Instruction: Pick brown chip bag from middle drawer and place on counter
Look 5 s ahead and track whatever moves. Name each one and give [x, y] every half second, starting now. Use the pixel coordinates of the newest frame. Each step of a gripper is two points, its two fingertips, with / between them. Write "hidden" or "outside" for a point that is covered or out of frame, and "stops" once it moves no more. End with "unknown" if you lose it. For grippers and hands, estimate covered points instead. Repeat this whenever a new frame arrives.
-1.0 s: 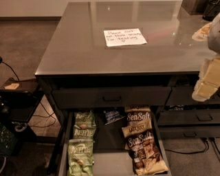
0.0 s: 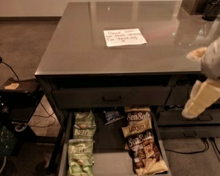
robot gripper: [188, 57]/[187, 115] [174, 82]/[169, 133] [167, 96]/[161, 142] [165, 105]/[158, 148] [167, 113]/[161, 153] [165, 119]/[157, 157] [163, 125]/[154, 160] [160, 129]/[149, 161] [157, 131]/[146, 162] [154, 133]/[144, 161] [152, 135]/[142, 158]

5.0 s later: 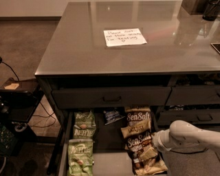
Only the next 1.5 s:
robot gripper: [152, 135]/[142, 158] [150, 138]/[143, 152] [149, 139]/[145, 148] [148, 140]/[146, 145]

